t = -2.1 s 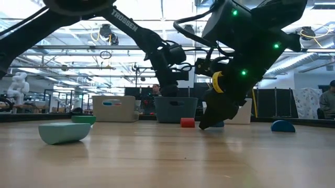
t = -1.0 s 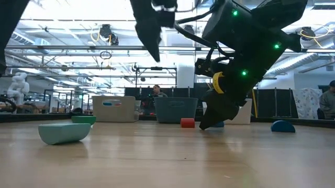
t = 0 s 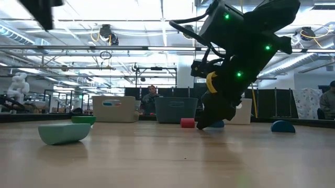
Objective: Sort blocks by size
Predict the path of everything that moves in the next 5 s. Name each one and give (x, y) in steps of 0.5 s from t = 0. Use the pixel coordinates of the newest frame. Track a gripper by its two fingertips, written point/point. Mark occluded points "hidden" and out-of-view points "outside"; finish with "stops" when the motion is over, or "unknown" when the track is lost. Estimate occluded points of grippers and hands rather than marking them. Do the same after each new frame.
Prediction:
dark blue flat block: hidden hidden hidden hidden hidden (75, 101) (144, 91) (169, 82) (173, 95) (175, 106) hidden
robot's left gripper: (48, 28)/(35, 8) outside outside outside outside (96, 98)/(93, 100) (152, 90)/(151, 92) (173, 81)/(173, 82) (177, 95)/(178, 96) (177, 108)/(177, 110) (171, 104)/(172, 108)
robot's right gripper: (200, 127)/(204, 120) (199, 127)/(204, 120) (199, 128)/(204, 122) (200, 128)/(205, 122) (201, 128)/(206, 123) (205, 132)/(209, 126) (211, 135)/(213, 128) (216, 135)/(219, 129) (214, 135)/(216, 128) stops

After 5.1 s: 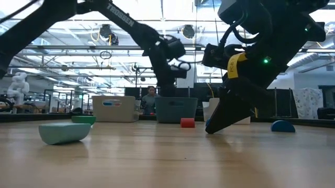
purple flat block: hidden hidden hidden hidden hidden hidden hidden hidden (31, 124) (124, 98) (161, 85)
robot's left gripper: (173, 99)/(174, 104) (170, 64)/(172, 65) (132, 49)/(130, 44) (42, 28)/(18, 8) outside outside outside outside (51, 130)/(36, 135) (146, 95)/(144, 97) (168, 74)/(170, 74)
robot's right gripper: (212, 134)/(214, 127) (212, 134)/(215, 127) (211, 132)/(211, 124) (207, 128)/(208, 120) (204, 125)/(205, 118) (200, 126)/(202, 119) (200, 126)/(202, 119) (201, 127)/(203, 121) (218, 129)/(218, 121) (246, 111)/(243, 105) (289, 125)/(275, 117)

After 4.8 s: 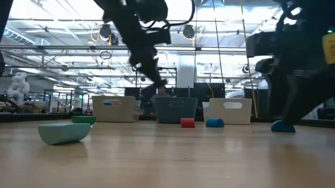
purple flat block: (154, 87) (171, 81) hidden hidden hidden hidden hidden hidden hidden hidden hidden
blue flat block: hidden hidden hidden hidden hidden hidden (333, 149) (297, 132) (246, 100) (219, 86) (208, 85)
robot's left gripper: (161, 84)/(161, 85) (175, 80)/(177, 80) (180, 99)/(182, 100) (178, 98)/(179, 100) (171, 75)/(172, 75) (163, 72)/(163, 71) (172, 62)/(172, 61) (181, 74)/(180, 72) (185, 76)/(182, 68) (201, 80)/(201, 77) (201, 80)/(203, 79)
robot's right gripper: (284, 124)/(271, 116) (303, 128)/(283, 121) (300, 126)/(280, 119) (293, 124)/(275, 116) outside/(302, 82) outside outside (318, 132)/(304, 127) (249, 92)/(245, 90) (231, 88)/(229, 86) (224, 85)/(222, 83)

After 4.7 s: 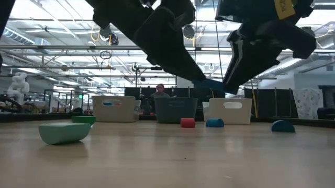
blue flat block: (215, 86) (204, 84) (192, 82) (186, 81) hidden hidden hidden hidden hidden hidden hidden
blue half-round block: (283, 127) (283, 127) (283, 127) (283, 127) (283, 127) (283, 127) (283, 127) (283, 127) (283, 127) (283, 127) (269, 113)
robot's left gripper: (202, 81)/(202, 78) (201, 81)/(202, 80) (188, 79)/(190, 79) (174, 84)/(177, 84) (170, 104)/(173, 105) (167, 99)/(170, 99) (167, 73)/(169, 72) (163, 74)/(164, 71) (162, 67)/(163, 62) (162, 91)/(163, 88) (162, 92)/(164, 90)
robot's right gripper: (227, 87)/(226, 85) (223, 85)/(222, 83) (256, 102)/(255, 95) (265, 126)/(264, 118) (251, 123)/(252, 116) (234, 119)/(236, 112) (252, 86)/(254, 82) (274, 72)/(272, 70) (286, 112)/(286, 110) (287, 129)/(285, 124) (278, 130)/(277, 128)

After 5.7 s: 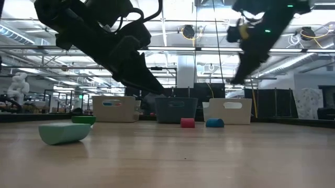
blue half-round block: (215, 123) (215, 123) (215, 123) (215, 123) (215, 123) (215, 123) (214, 120) (210, 108) hidden hidden hidden
robot's right gripper: (235, 83)/(236, 83) (218, 91)/(221, 91) (217, 116)/(221, 116) (215, 103)/(221, 104) (214, 85)/(214, 86) (218, 113)/(211, 111) (220, 131)/(213, 128) (210, 101)/(208, 100) (220, 96)/(222, 96) (223, 111)/(226, 111) (221, 107)/(226, 106)

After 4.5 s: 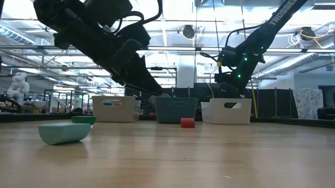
red half-round block: (187, 123) (187, 123) (187, 123) (187, 123) (210, 124) (215, 124) (216, 124) (214, 123) (212, 106) (214, 87) (220, 78)
robot's left gripper: (159, 93)/(162, 92) (156, 92)/(161, 91) (150, 99)/(153, 100) (167, 114)/(172, 116) (199, 124)/(206, 126) (185, 114)/(191, 117) (171, 95)/(176, 96) (161, 91)/(166, 91) (157, 94)/(161, 95) (156, 94)/(161, 95) (158, 93)/(163, 93)
robot's right gripper: (223, 111)/(226, 111) (221, 107)/(226, 106) (203, 76)/(206, 79) (207, 79)/(209, 81) (216, 82)/(219, 82) (218, 92)/(225, 96) (210, 116)/(220, 115) (212, 125)/(218, 124) (210, 110)/(214, 110) (213, 85)/(216, 86) (220, 76)/(223, 77)

